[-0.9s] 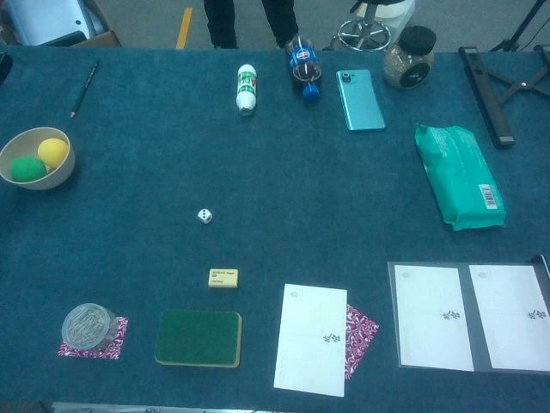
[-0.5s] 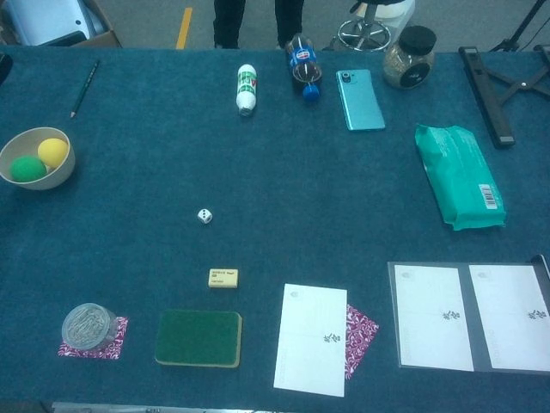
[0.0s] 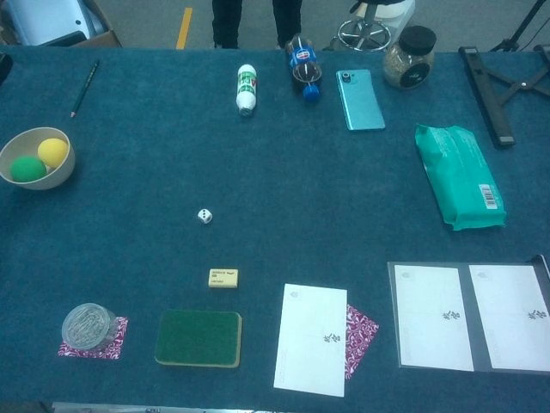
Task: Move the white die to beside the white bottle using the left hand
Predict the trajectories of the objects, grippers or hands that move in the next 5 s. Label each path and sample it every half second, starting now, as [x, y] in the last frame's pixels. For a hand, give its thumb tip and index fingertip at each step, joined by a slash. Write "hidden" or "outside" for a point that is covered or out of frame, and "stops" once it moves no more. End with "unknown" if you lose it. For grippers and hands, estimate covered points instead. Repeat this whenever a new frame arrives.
left robot hand: outside [9, 167]/[23, 153] [67, 179]/[87, 155] [126, 197]/[150, 169] [163, 218]/[187, 195] [180, 218]/[203, 198] [192, 225]/[216, 206] [198, 224]/[220, 206] [198, 224]/[213, 211] stops
right robot hand: outside outside outside [530, 106]/[532, 79] [545, 108]/[548, 81] outside outside outside outside outside outside

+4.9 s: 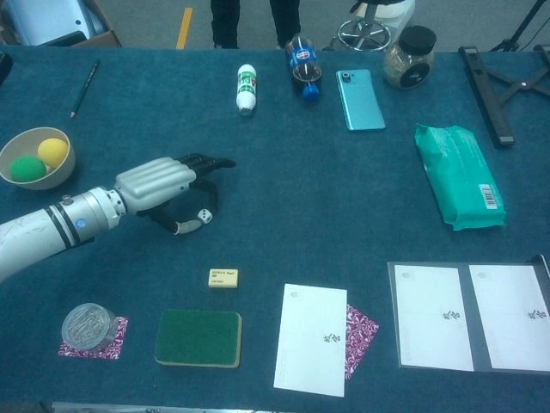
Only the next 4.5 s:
white die: [205, 216] [203, 216] [176, 159] [126, 167] [173, 129] [210, 99] stops
left robot hand: [200, 223]/[211, 213] [199, 222]/[209, 213] [174, 166]/[180, 154] [125, 176]/[130, 161] [96, 153]/[107, 116] [73, 136]/[87, 87] [55, 142]/[65, 114] [13, 148]/[21, 127] outside outside

